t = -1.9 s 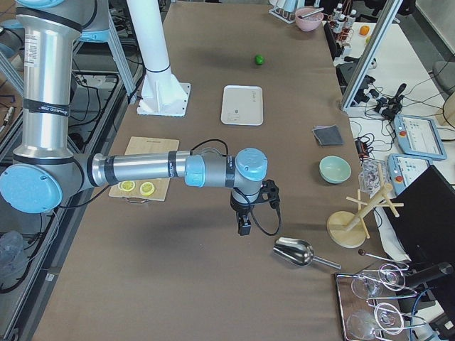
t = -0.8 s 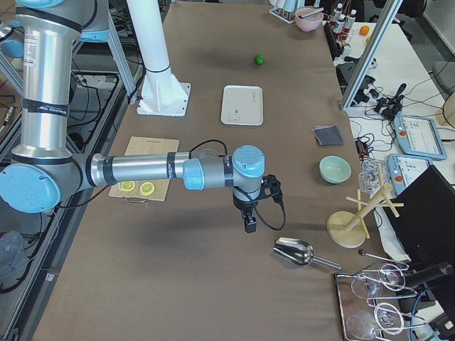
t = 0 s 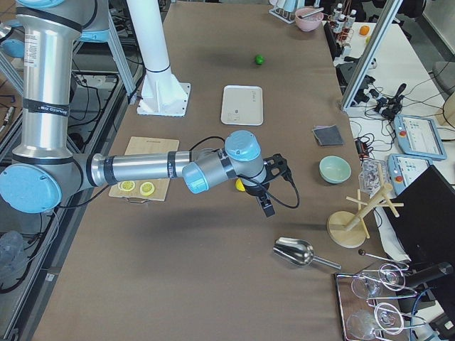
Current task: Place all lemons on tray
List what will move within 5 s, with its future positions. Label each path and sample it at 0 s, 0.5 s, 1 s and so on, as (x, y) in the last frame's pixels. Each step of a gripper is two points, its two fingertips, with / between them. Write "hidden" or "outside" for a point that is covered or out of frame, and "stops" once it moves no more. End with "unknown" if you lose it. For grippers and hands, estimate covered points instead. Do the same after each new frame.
green lime: (259, 60) (259, 60) (259, 60) (259, 60) (259, 60) (259, 60) (260, 60) (259, 62) (253, 74) (249, 85) (247, 90)
robot's left gripper: outside outside outside/(259, 4) (264, 21)/(255, 25) (263, 42)/(254, 47) (264, 50)/(256, 55) (262, 52)/(255, 56) (263, 54)/(259, 56) (259, 66)/(256, 68) (249, 81)/(248, 84) (248, 79)/(245, 83)
robot's right gripper: (259, 192)/(269, 213) (258, 185)/(270, 204) (254, 172)/(262, 191) (251, 166)/(258, 184) stops

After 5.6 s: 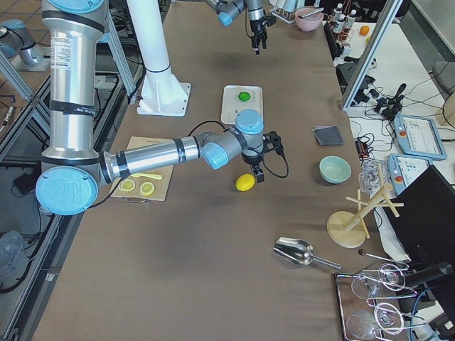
yellow lemon: (245, 183) (245, 183) (245, 183) (246, 177) (247, 165) (248, 147) (248, 129) (248, 110) (250, 109) stops
robot's left gripper: (263, 46)/(256, 52) (270, 28)/(261, 34) (270, 27)/(261, 33) (270, 28)/(261, 33) (270, 28)/(262, 34) (269, 28)/(261, 34) (269, 28)/(261, 34) (270, 29)/(261, 34) (269, 28)/(261, 34) (267, 18)/(259, 24) outside
robot's right gripper: (251, 162)/(258, 180) (243, 165)/(252, 181) (237, 172)/(246, 187) (239, 174)/(247, 187) (243, 163)/(249, 173) (247, 127)/(250, 137) (246, 108)/(247, 118) (248, 100)/(248, 110) (257, 96)/(258, 109) (264, 119)/(268, 133) (271, 152)/(278, 167)

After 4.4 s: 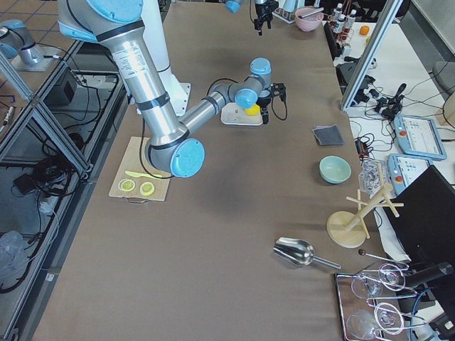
robot's left gripper: (267, 23)/(259, 29) (266, 1)/(258, 6) outside outside outside outside outside stops
robot's right gripper: (263, 110)/(265, 124) (269, 142)/(275, 156) (272, 177)/(280, 195) (257, 213)/(264, 235) (241, 231)/(245, 255) (236, 227)/(237, 251) (232, 223)/(231, 247) (232, 222)/(231, 247) (232, 221)/(231, 245) (232, 219)/(232, 244) (233, 219)/(234, 243)

